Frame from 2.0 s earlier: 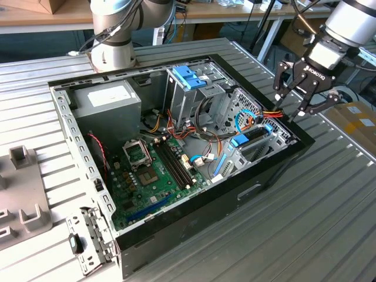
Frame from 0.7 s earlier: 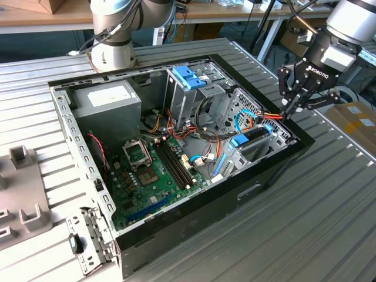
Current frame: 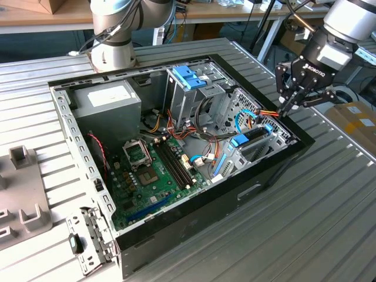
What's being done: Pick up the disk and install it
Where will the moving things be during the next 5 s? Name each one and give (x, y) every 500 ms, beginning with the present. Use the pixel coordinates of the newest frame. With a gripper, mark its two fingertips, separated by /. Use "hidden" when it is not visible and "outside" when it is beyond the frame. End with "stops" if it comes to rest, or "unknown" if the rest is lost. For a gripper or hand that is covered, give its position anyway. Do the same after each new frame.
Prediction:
multicoloured SATA power cable: (269, 113) (268, 113) (267, 114) (266, 114) (264, 114) (263, 114) (263, 114) (262, 113) stops
gripper: (280, 111)/(283, 112) (279, 111)/(282, 112) (278, 112)/(281, 114) (276, 113)/(279, 115) (274, 114)/(277, 115) stops

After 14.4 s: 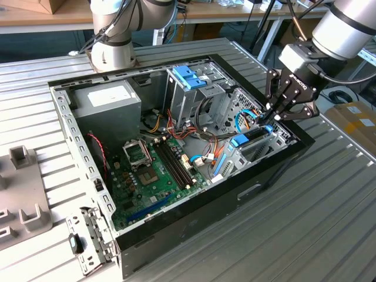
multicoloured SATA power cable: (255, 114) (255, 115) (254, 115) (254, 116) (253, 117) (252, 118) (251, 119) stops
gripper: (268, 120)/(270, 122) (268, 121)/(270, 123) (267, 121)/(269, 123) (267, 122)/(269, 124) (266, 123)/(268, 125) (265, 124)/(267, 126) (264, 124)/(266, 126) (264, 125)/(266, 127) stops

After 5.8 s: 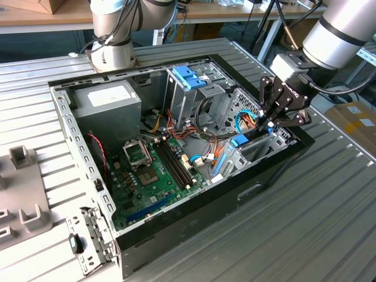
gripper: (262, 128)/(264, 130) (262, 128)/(264, 130) (260, 126)/(265, 132) (261, 124)/(266, 131) (264, 120)/(269, 127) (265, 118)/(270, 125) (266, 116)/(272, 123) (267, 115)/(272, 121) (268, 114)/(273, 121) (269, 114)/(275, 120) (276, 111)/(281, 117)

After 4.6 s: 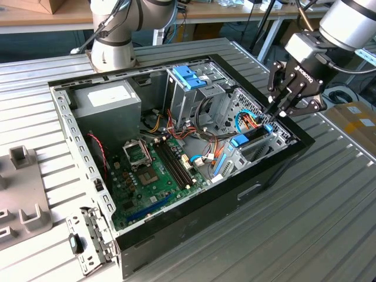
gripper: (270, 113)/(275, 120) (275, 111)/(281, 117) (269, 111)/(274, 117) (267, 112)/(272, 118) (264, 113)/(270, 119) (262, 114)/(267, 120) (260, 115)/(266, 122) (260, 116)/(265, 123) (260, 116)/(265, 123) stops

